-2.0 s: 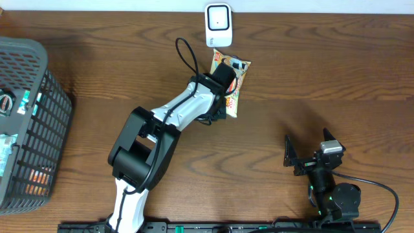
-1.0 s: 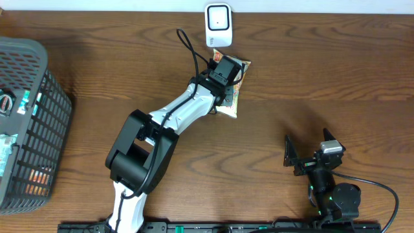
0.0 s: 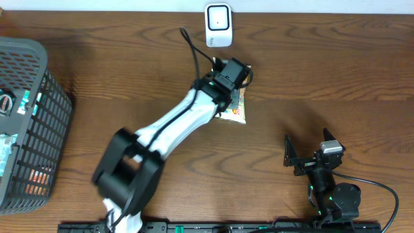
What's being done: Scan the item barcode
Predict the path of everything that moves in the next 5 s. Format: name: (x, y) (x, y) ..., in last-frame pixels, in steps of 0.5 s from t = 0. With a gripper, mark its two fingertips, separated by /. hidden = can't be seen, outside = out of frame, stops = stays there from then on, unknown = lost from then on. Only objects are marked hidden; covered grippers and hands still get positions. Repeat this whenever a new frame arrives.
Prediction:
light blue wipes packet: (5, 153) (5, 153) (5, 153) hidden (5, 153) (5, 153) (5, 153) hidden (6, 153) (11, 152) (14, 151)
robot's left gripper: (219, 90)/(228, 91) (145, 63)/(175, 63) (18, 82)/(55, 60) outside outside outside outside/(17, 144) outside/(13, 140) outside/(15, 146) (15, 151)/(26, 143) (4, 139)/(10, 133)

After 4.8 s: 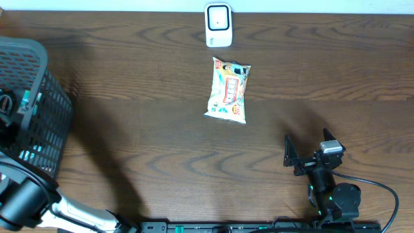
light blue wipes packet: (14, 151) hidden hidden (168, 56) (191, 82) (193, 91) stops
robot's left gripper: (20, 149)/(26, 144) outside (75, 36)/(79, 32) (174, 62)/(181, 61) (187, 86)/(199, 86) (175, 68)/(190, 66) (41, 39)/(69, 27) outside outside/(13, 151) (12, 188)/(29, 159) (17, 191)/(33, 162)

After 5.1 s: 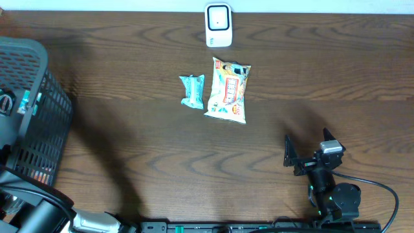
orange tissue pack: (38, 182) (38, 182) (26, 172) (14, 162) (1, 151) (2, 91) (24, 40) (120, 35) (160, 61) (162, 77) (163, 90)
robot's left gripper: (18, 190)/(33, 162) (23, 188)/(37, 161) (32, 187)/(42, 167) (33, 179)/(37, 171) outside outside (8, 25)/(8, 24) (127, 33)/(128, 32) (162, 60)/(163, 60) (159, 76)/(160, 76) (156, 76)/(167, 76)

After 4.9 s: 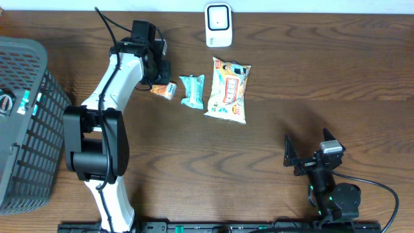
robot's left gripper: (156, 76)/(166, 77) (149, 58)/(164, 59) (59, 4)/(103, 1) (2, 38)/(47, 23) outside outside outside/(18, 96) (11, 117)/(27, 90) (21, 121)/(33, 96) (27, 115)/(31, 105) (15, 122)/(16, 119)

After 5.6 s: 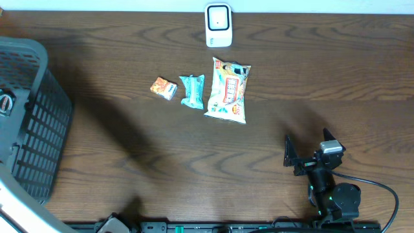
teal tissue pack: hidden (90, 38) (153, 60) (168, 77) (167, 90) (167, 102) stops
robot's left gripper: outside (69, 46)/(70, 44) (152, 65)/(153, 65) (145, 94)/(146, 94) (146, 104)/(147, 104) (159, 101)/(165, 101) (147, 95)/(167, 94) (75, 34)/(108, 27) outside outside outside/(11, 102)

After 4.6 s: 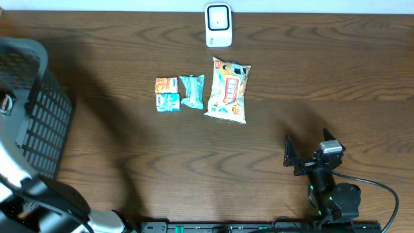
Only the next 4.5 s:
robot's left gripper: outside outside/(10, 99) outside/(5, 94) outside/(11, 92) outside/(8, 96) outside/(17, 95) outside/(19, 100) outside/(19, 103) (19, 104)/(41, 103) (4, 101)/(31, 100)

